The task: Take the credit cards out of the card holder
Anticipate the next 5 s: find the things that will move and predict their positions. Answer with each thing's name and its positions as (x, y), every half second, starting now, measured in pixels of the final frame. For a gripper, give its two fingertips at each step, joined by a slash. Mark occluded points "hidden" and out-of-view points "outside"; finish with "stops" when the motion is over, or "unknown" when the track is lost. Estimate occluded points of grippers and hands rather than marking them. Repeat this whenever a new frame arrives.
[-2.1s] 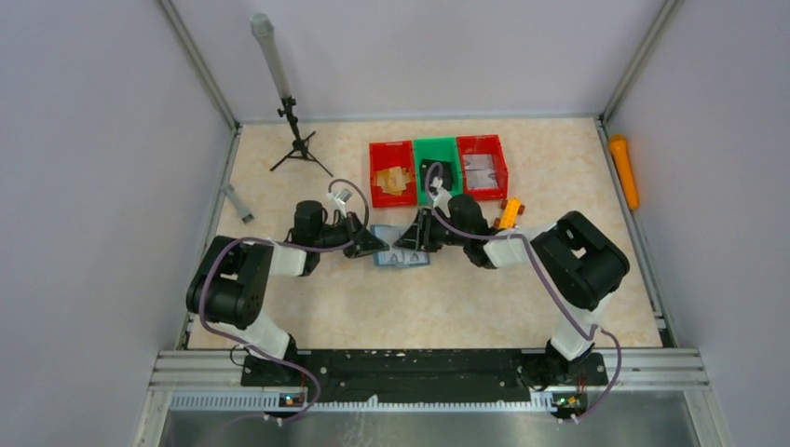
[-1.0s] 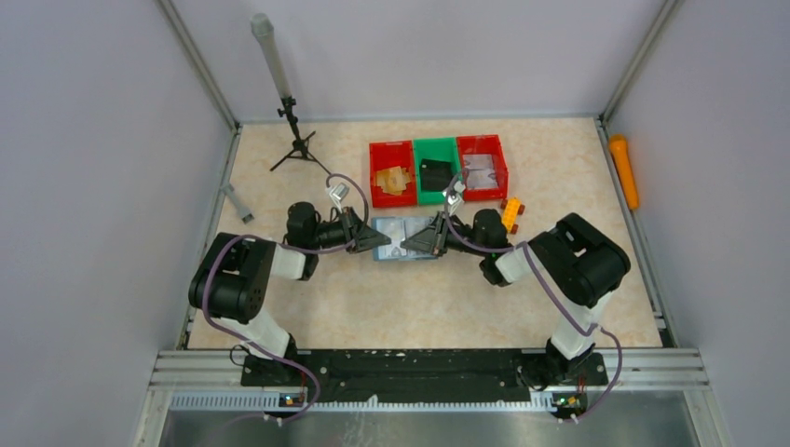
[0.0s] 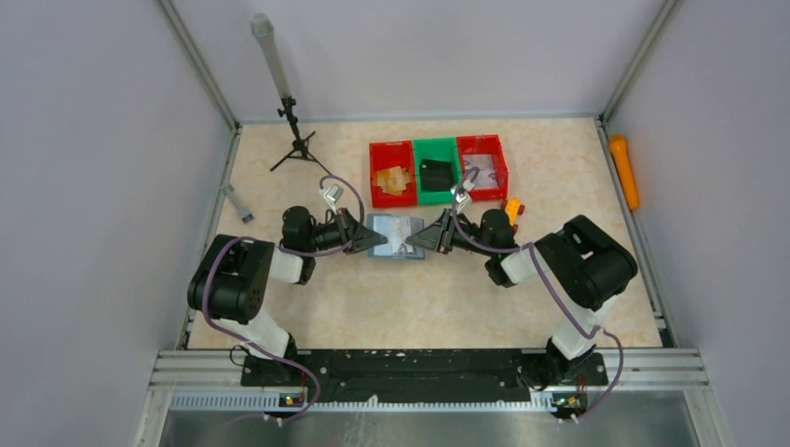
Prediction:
blue card holder: (396, 236) (401, 238) (401, 240) (393, 240) (386, 239) stops
first silver credit card: (400, 236) (404, 238) (409, 236) (415, 230) (436, 216) (466, 196) (482, 175) (484, 164) (483, 163) (481, 166) (480, 170)
robot's right gripper: (407, 239)/(408, 239) (406, 238)/(408, 238) (408, 239)/(408, 239) (416, 232)/(416, 232) (439, 219)/(439, 219) (470, 201)/(470, 201) (487, 169)/(487, 169) (486, 156)/(486, 156) (482, 159)/(482, 159) (479, 159)/(479, 163) (484, 153)/(486, 163)

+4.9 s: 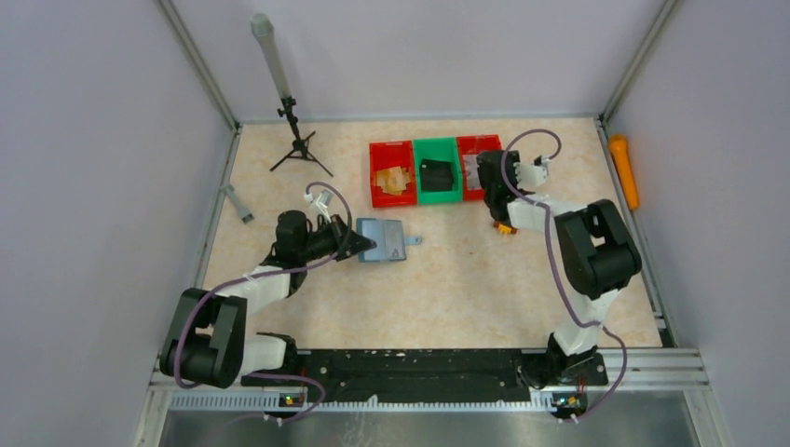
blue card holder: (381, 240) (381, 241) (387, 230) (393, 219) (405, 214) (414, 218) stops
second silver credit card: (394, 240) (393, 241) (400, 229) (408, 217) (421, 213) (430, 218) (429, 220) (431, 219) (432, 217) (430, 218) (427, 223)
robot's left gripper: (375, 244)/(375, 244) (375, 244)/(375, 244) (377, 243)/(377, 243) (382, 228)/(382, 228) (397, 219)/(397, 219) (402, 222)/(402, 222) (381, 220)/(391, 220) (377, 221)/(385, 223) (398, 232)/(404, 234) stops
robot's right gripper: (484, 153)/(486, 163) (466, 176)/(482, 184) (427, 222)/(448, 216) (424, 226)/(439, 217) (428, 225)/(435, 216) (436, 223)/(436, 222) (436, 224)/(437, 224) (440, 226)/(441, 226) (437, 221)/(438, 221) (435, 223)/(436, 223) (433, 228)/(434, 227)

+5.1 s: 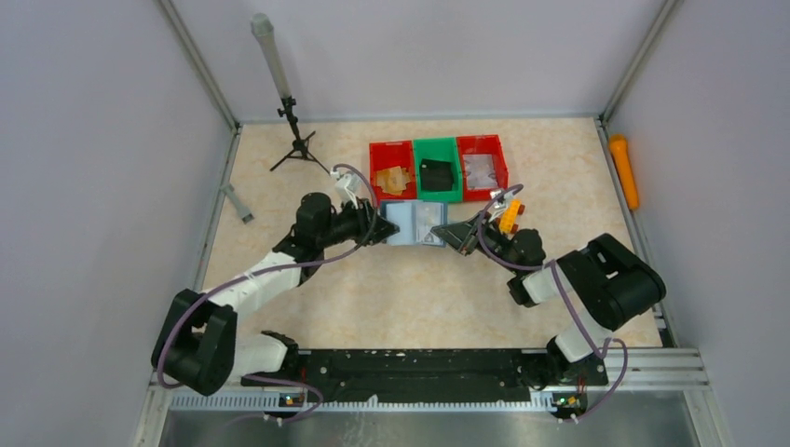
robot's left gripper: (393, 226)/(398, 227) (388, 227)/(393, 229) (373, 218)/(382, 221) (396, 234)/(403, 241) (418, 232)/(425, 237) (409, 233)/(413, 234) (409, 230)/(411, 231) stops
robot's right gripper: (433, 228)/(434, 228) (435, 229)/(436, 228) (434, 229)/(434, 228) (434, 230)/(435, 230) (431, 229)/(431, 229) (430, 229)/(431, 228) (428, 227)/(429, 227) (426, 230)/(426, 230) (425, 232)/(426, 232) (424, 234)/(424, 234) (420, 239)/(421, 238)

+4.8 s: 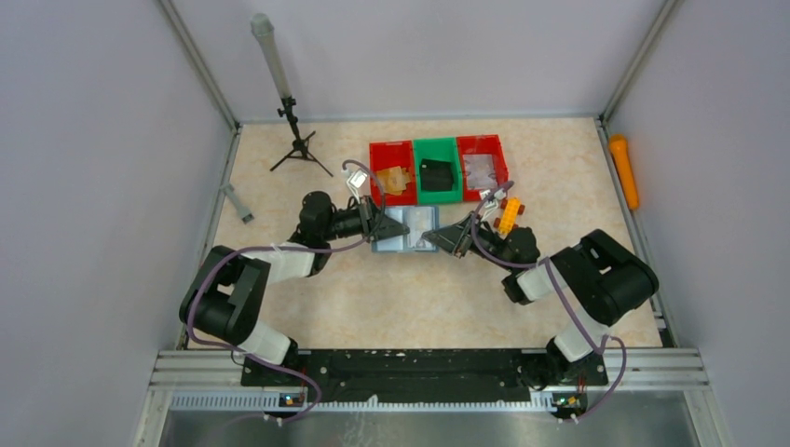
blue card holder: (405, 230) (407, 230) (407, 230) (408, 230) (408, 230) (409, 230) (410, 229) (412, 227) (413, 225) (424, 218) (424, 223)
second silver credit card: (418, 228) (418, 231) (418, 231) (418, 231) (417, 231) (415, 230) (411, 228) (406, 225) (400, 222) (382, 214) (377, 213)
robot's left gripper: (409, 229)/(409, 229) (406, 228)/(406, 228) (405, 230)/(407, 230) (410, 230)/(411, 230) (412, 230)/(412, 230) (406, 228)/(406, 228) (401, 226)/(401, 226) (407, 232)/(408, 232) (398, 227)/(398, 227) (378, 219)/(378, 219) (372, 218)/(372, 218)
robot's right gripper: (423, 234)/(424, 234) (420, 238)/(421, 238) (421, 239)/(421, 239) (421, 238)/(422, 238) (422, 238)/(423, 237) (422, 237)/(423, 236) (424, 235)/(424, 235) (423, 236)/(424, 236) (427, 232)/(428, 232) (440, 224)/(440, 224) (444, 224)/(444, 224)

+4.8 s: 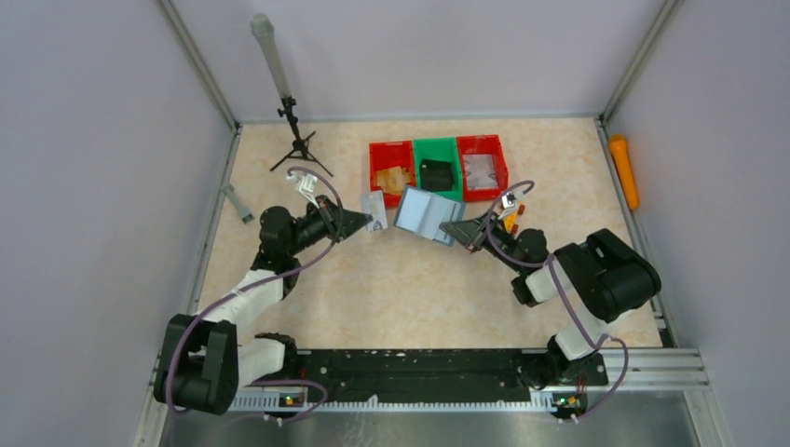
blue card holder: (430, 216) (415, 234) (400, 252) stops
second silver credit card: (375, 211) (379, 215) (382, 219) (394, 225) (404, 230) (415, 234) (419, 227) (444, 206) (480, 177) (481, 169) (481, 169)
robot's left gripper: (371, 216)/(371, 216) (371, 217)/(371, 217) (378, 222)/(378, 222) (402, 236)/(402, 236) (406, 238)/(406, 238) (411, 239)/(411, 239) (404, 235)/(412, 239) (372, 221)/(392, 223) (345, 223)/(373, 218) (352, 235)/(379, 231) (356, 242)/(382, 238)
robot's right gripper: (442, 224)/(443, 224) (430, 227)/(430, 227) (413, 240)/(421, 242) (421, 233)/(426, 228) (420, 240)/(421, 237) (420, 240)/(420, 239) (420, 235)/(420, 235) (444, 213)/(444, 213) (482, 181)/(482, 181) (481, 167)/(481, 167) (476, 164)/(476, 164)

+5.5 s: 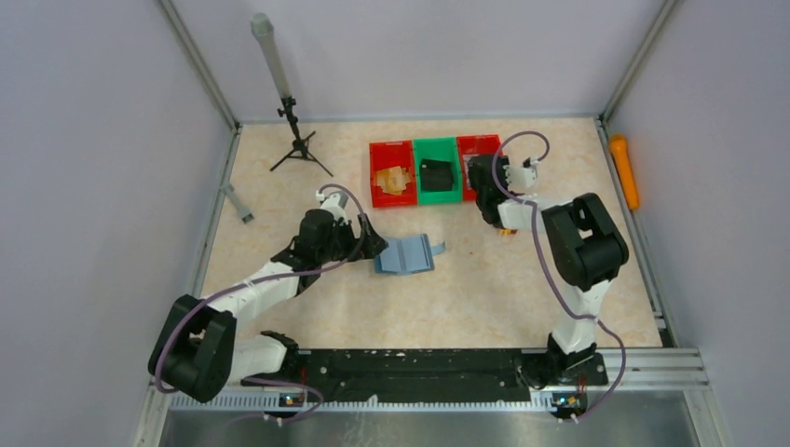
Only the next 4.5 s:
robot's left gripper: (360, 247)/(387, 244) (368, 253)/(392, 248) (379, 255)/(395, 252) (381, 255)/(392, 253) (380, 254)/(398, 251) (382, 252)/(407, 248) (387, 253)/(411, 250) stops
robot's right gripper: (474, 158)/(475, 164) (442, 167)/(452, 173) (426, 228)/(445, 227) (423, 247)/(440, 243) (433, 249)/(433, 249) (421, 245)/(421, 245) stops

